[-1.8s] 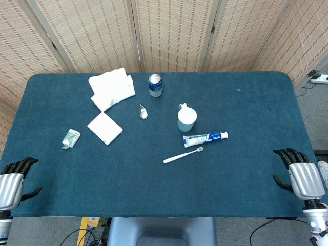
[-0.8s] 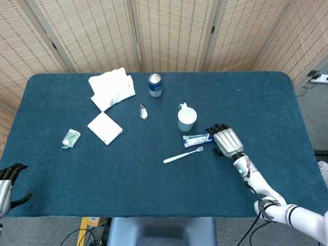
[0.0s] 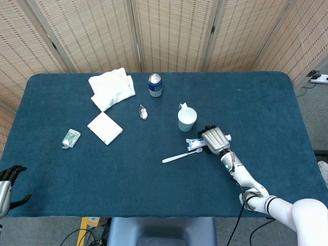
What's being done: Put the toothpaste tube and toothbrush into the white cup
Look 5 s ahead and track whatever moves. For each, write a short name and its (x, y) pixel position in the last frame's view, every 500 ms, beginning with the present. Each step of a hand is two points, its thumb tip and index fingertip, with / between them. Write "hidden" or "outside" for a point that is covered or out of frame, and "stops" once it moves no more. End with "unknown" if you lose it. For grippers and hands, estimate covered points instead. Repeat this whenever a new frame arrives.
blue and white toothpaste tube: (208, 142) (218, 140) (208, 128) (193, 106) (186, 99) (185, 102) (184, 107) (183, 112) stops
right robot hand: (204, 148)/(198, 134) (214, 145)/(210, 133) (204, 132)/(203, 120) (193, 109)/(195, 98) (185, 101)/(188, 90) (185, 104)/(187, 94) (184, 109)/(187, 99) (183, 114)/(187, 102) (184, 116)/(189, 97) (192, 118)/(196, 96) (204, 136)/(203, 122)

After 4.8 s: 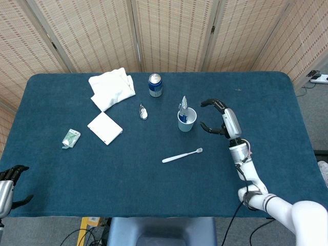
white toothbrush: (182, 155) (182, 155) (182, 155) (182, 155) (182, 155) (182, 156) (185, 156) (192, 153) (190, 154) stops
left robot hand: (33, 195)/(29, 168) (34, 195)/(30, 167) (29, 198)/(25, 171) (28, 200)/(23, 172) (27, 200)/(23, 174) (26, 202)/(21, 175) (28, 202)/(23, 175) stops
right robot hand: (200, 122)/(201, 105) (204, 153)/(200, 142) (190, 164)/(184, 152) (187, 161)/(181, 150) (178, 161)/(171, 152) (174, 162)/(166, 155) (181, 163)/(177, 160) (197, 161)/(193, 158) (201, 155)/(195, 147) (193, 155)/(187, 147) (187, 156)/(181, 148)

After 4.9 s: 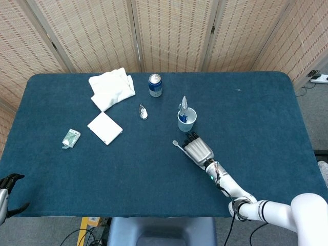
white toothbrush: (189, 155) (186, 158) (186, 158) (186, 158) (186, 158) (185, 158) (188, 149) (199, 125) (200, 110) (195, 106) (194, 108)
left robot hand: (29, 203)/(25, 176) (28, 204)/(23, 177) (29, 203)/(24, 176) (27, 205)/(22, 178) (26, 206)/(21, 179) (26, 206)/(20, 179) (27, 205)/(22, 178) (26, 205)/(21, 178) (25, 206)/(20, 179) stops
right robot hand: (189, 154)/(182, 147) (181, 162)/(175, 156) (185, 158)/(179, 150) (184, 159)/(179, 152) (184, 159)/(179, 152) (182, 160)/(177, 152) (185, 151)/(183, 146) (199, 127)/(199, 122) (199, 113)/(200, 107) (195, 107)/(198, 101) (193, 107)/(196, 101)

